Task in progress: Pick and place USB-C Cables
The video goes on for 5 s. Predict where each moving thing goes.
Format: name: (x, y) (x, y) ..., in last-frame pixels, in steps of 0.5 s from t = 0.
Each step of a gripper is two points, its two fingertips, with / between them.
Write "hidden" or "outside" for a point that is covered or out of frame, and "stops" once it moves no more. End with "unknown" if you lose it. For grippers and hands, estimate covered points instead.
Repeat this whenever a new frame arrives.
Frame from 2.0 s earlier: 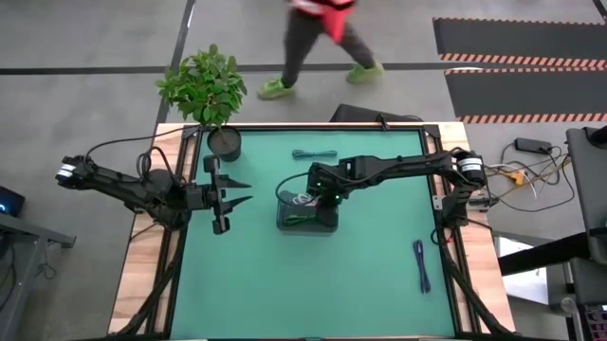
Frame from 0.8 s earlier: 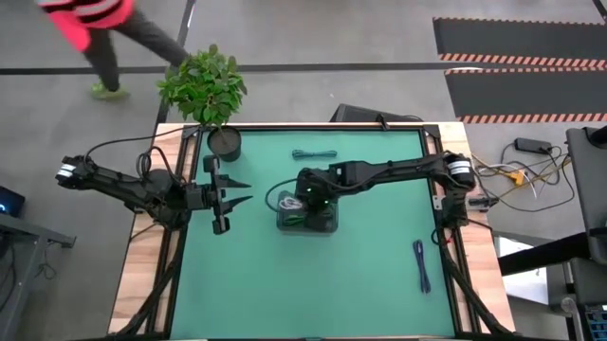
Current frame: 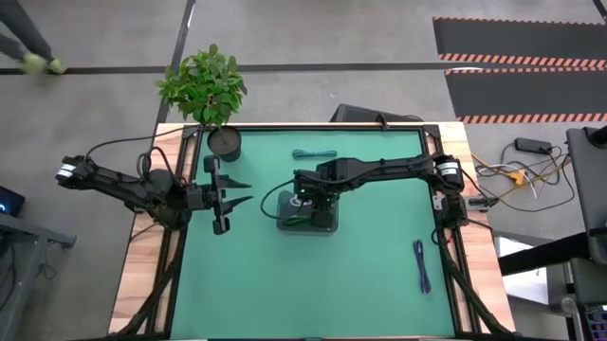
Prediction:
robot's right gripper: (312, 205)/(312, 202) (308, 207)/(308, 205) (305, 208)/(305, 206) (304, 211)/(304, 209) (304, 212)/(304, 210) (305, 211)/(305, 209) (305, 211)/(306, 209) (305, 212)/(306, 208) (305, 213)/(306, 207) (306, 210)/(307, 204) (308, 218)/(308, 214)

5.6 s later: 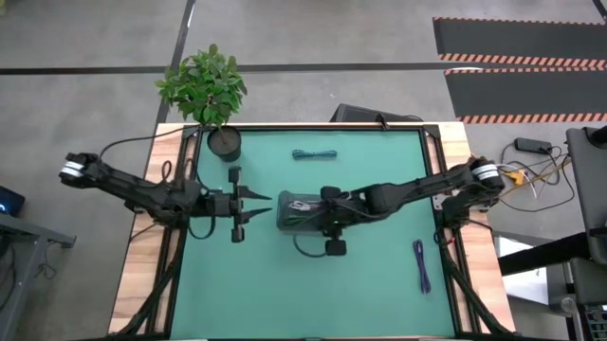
robot's left gripper: (271, 199)/(272, 207) (278, 203)/(279, 210) (279, 202)/(279, 209) (295, 203)/(296, 210) (305, 202)/(306, 210) (307, 193)/(308, 200) (319, 181)/(321, 188) (316, 165)/(317, 171) (315, 153)/(316, 159) (320, 154)/(322, 160) (319, 148)/(321, 153)
robot's right gripper: (312, 230)/(311, 226) (321, 227)/(321, 224) (332, 224)/(332, 220) (335, 222)/(335, 218) (346, 217)/(345, 213) (357, 212)/(357, 209) (370, 207)/(370, 204) stops

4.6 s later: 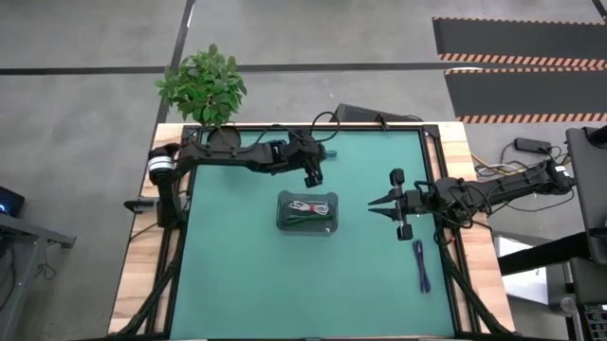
robot's left gripper: (320, 152)/(322, 157) (317, 150)/(319, 155) (312, 155)/(314, 160) (310, 158)/(312, 163) (309, 155)/(311, 160) (308, 151)/(311, 160) stops

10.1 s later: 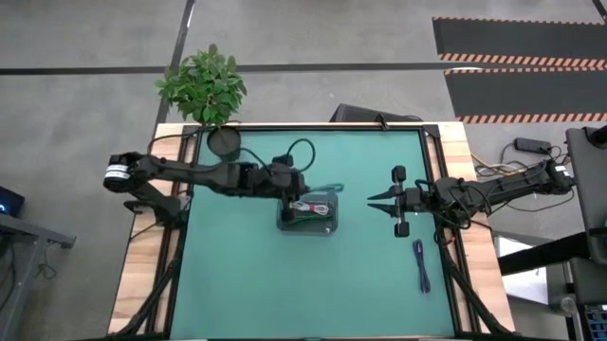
blue cable bundle: (319, 189) (319, 198) (317, 206) (311, 213) stops
robot's left gripper: (309, 188)/(309, 188) (308, 205)/(308, 205) (307, 207)/(307, 208) (299, 212)/(299, 213) (303, 216)/(303, 217) (301, 215)/(301, 216) (304, 215)/(304, 216) (304, 211)/(304, 212) (303, 210)/(304, 211) (303, 211)/(303, 212) (302, 215)/(303, 216)
robot's right gripper: (371, 201)/(371, 198) (371, 201)/(371, 198) (364, 206)/(364, 204) (355, 208)/(355, 208) stops

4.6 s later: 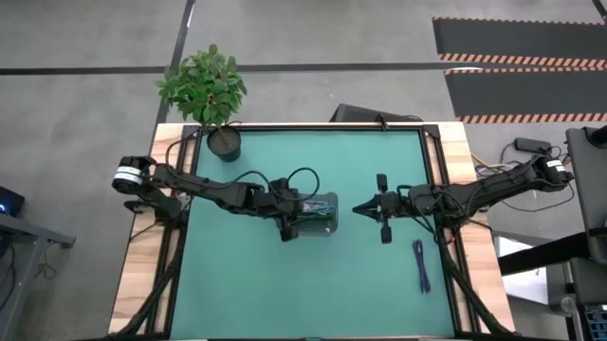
robot's right gripper: (352, 210)/(352, 210) (352, 210)/(352, 210) (352, 210)/(352, 210) (352, 210)/(352, 210) (352, 210)/(352, 210) (352, 210)/(352, 210) (352, 210)/(352, 210) (352, 210)/(352, 210) (352, 210)/(352, 210) (351, 208)/(351, 208) (355, 230)/(355, 230)

